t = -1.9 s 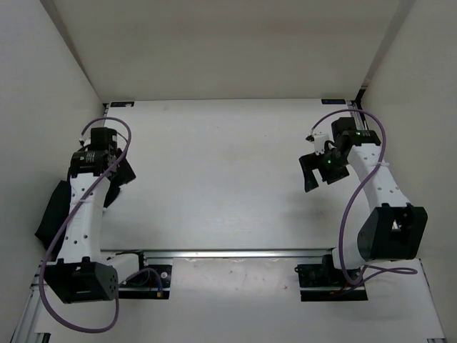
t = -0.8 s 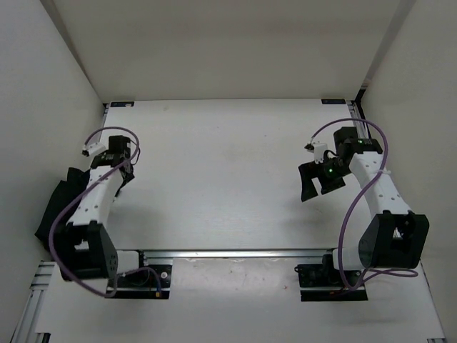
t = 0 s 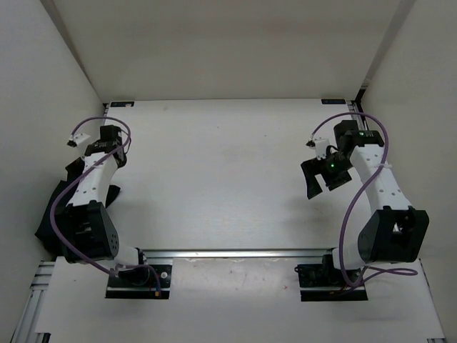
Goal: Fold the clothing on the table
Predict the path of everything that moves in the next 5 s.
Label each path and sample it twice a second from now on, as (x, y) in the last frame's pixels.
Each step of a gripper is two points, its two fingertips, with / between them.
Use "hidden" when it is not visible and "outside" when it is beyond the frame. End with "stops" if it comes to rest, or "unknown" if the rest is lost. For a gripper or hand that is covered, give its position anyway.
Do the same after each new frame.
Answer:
black pleated skirt: (70, 213) (70, 213) (70, 213) (106, 195) (152, 170) (199, 146) (203, 144) (203, 144) (203, 144) (207, 139) (227, 122)
robot's left gripper: (79, 191)/(97, 177) (76, 198)/(94, 184) (70, 205)/(86, 191) (95, 159)/(95, 159) (179, 132)/(201, 123) (139, 129)/(161, 118) (179, 187)/(202, 188) (169, 174)/(189, 183) (179, 167)/(195, 176) (192, 166)/(192, 166) (209, 92)/(211, 91)
robot's right gripper: (308, 197)/(328, 190) (310, 195)/(330, 187) (314, 195)/(333, 187) (318, 194)/(338, 187) (314, 196)/(334, 189) (300, 175)/(319, 166) (289, 156)/(306, 148) (301, 164)/(318, 159) (306, 162)/(323, 158) (311, 162)/(329, 157) (310, 159)/(329, 155)

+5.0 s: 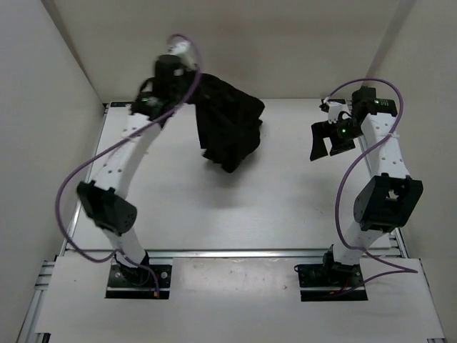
black pleated skirt: (228, 120) (218, 161) (218, 162) (218, 162) (218, 162) (216, 161) (219, 165) (223, 178) (224, 184) (228, 189) (230, 191)
robot's left gripper: (209, 92)/(211, 91) (176, 158)/(193, 146) (150, 184)/(164, 166) (158, 149)/(178, 139) (160, 156)/(165, 154) (161, 143)/(161, 143) (196, 120)/(196, 120) (195, 167)/(195, 167) (198, 184)/(198, 184) (207, 195)/(207, 195) (213, 198)/(213, 198)
robot's right gripper: (310, 159)/(329, 155) (306, 158)/(324, 154) (286, 143)/(302, 135) (282, 143)/(298, 135) (291, 141)/(307, 133) (290, 141)/(306, 134) (271, 132)/(284, 123) (229, 150)/(239, 139) (215, 158)/(224, 144) (201, 154)/(210, 141) (197, 168)/(204, 155)

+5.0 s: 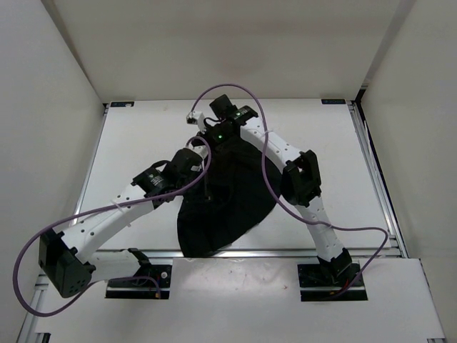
black pleated skirt: (230, 191) (231, 191) (233, 189) (241, 178) (254, 193) (258, 204) (251, 204) stops
robot's left gripper: (213, 198)/(213, 198) (209, 200)/(209, 200) (204, 194)/(204, 194) (182, 170)/(182, 170) (198, 176)/(198, 176) (199, 178)/(199, 178) (192, 184)/(192, 184) (199, 192)/(199, 192) (195, 196)/(195, 196) stops
robot's right gripper: (197, 168)/(204, 155) (186, 175)/(193, 161) (197, 159)/(197, 159) (226, 119)/(226, 119) (267, 146)/(268, 145) (265, 150)/(267, 149) (286, 165)/(286, 165) (259, 148)/(273, 135) (217, 169)/(225, 154) (215, 166)/(225, 150) (220, 166)/(227, 153)

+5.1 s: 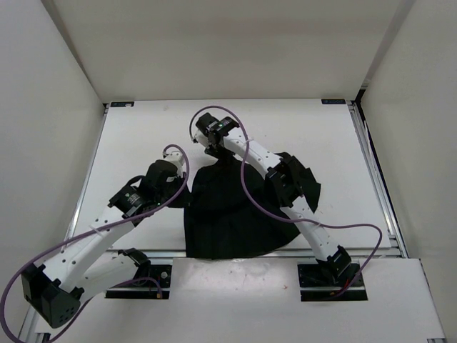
black pleated skirt: (248, 204) (245, 200) (253, 188) (246, 176) (263, 76) (237, 157) (235, 164) stops
robot's left gripper: (193, 198)/(193, 198) (187, 193)/(187, 193) (194, 177)/(194, 177) (211, 117)/(211, 117) (211, 73)/(211, 73) (169, 187)/(191, 185) (166, 178)/(189, 176) (184, 201)/(201, 195) (181, 203)/(197, 196) (185, 199)/(202, 192) (189, 199)/(202, 194)
robot's right gripper: (231, 161)/(233, 155) (246, 133)/(246, 133) (269, 136)/(269, 136) (275, 125)/(275, 125) (295, 54)/(295, 54) (280, 200)/(295, 192) (291, 183)/(309, 177) (287, 184)/(301, 191) (284, 186)/(297, 194) (281, 189)/(295, 195) (275, 196)/(288, 202)

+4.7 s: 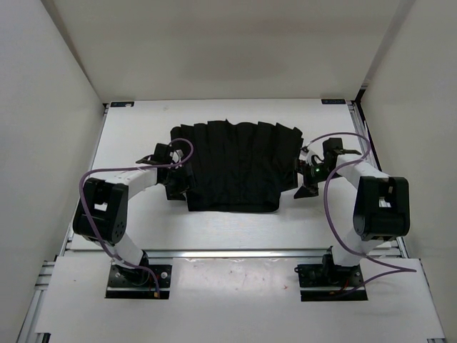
black pleated skirt: (235, 164) (236, 164) (238, 169) (240, 175) (243, 170) (243, 158) (243, 152) stops
robot's left gripper: (185, 198)/(201, 192) (190, 199)/(202, 194) (199, 201)/(199, 201) (193, 205)/(193, 205) (197, 170)/(197, 170) (194, 163)/(206, 148) (202, 160)/(219, 151) (241, 146)/(258, 137) (241, 154)/(257, 144) (231, 162)/(247, 151) (232, 161)/(248, 150)
robot's right gripper: (279, 190)/(293, 197) (274, 197)/(287, 203) (281, 197)/(281, 197) (294, 206)/(294, 206) (299, 158)/(299, 158) (283, 142)/(300, 142) (308, 153)/(325, 155) (299, 147)/(312, 152) (298, 144)/(307, 152) (286, 146)/(293, 155) (295, 153)/(303, 168)

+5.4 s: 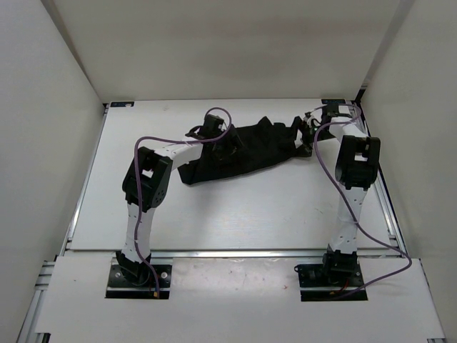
black pleated skirt: (239, 152) (236, 152) (233, 153) (247, 158) (254, 158) (251, 159) (242, 167) (241, 174) stops
robot's left gripper: (231, 161)/(247, 150) (229, 166)/(244, 155) (227, 166)/(242, 154) (224, 159)/(239, 146) (248, 174)/(263, 161) (244, 172)/(259, 158) (170, 195)/(176, 174) (206, 172)/(219, 157) (229, 159)/(238, 145) (198, 156)/(205, 141) (189, 169)/(195, 154)
robot's right gripper: (279, 144)/(290, 156) (286, 144)/(290, 150) (284, 142)/(284, 142) (293, 135)/(293, 135) (302, 135)/(302, 135) (262, 137)/(262, 137) (209, 157)/(218, 146) (260, 133)/(271, 125) (273, 162)/(273, 162) (244, 163)/(244, 163) (228, 158)/(228, 158)

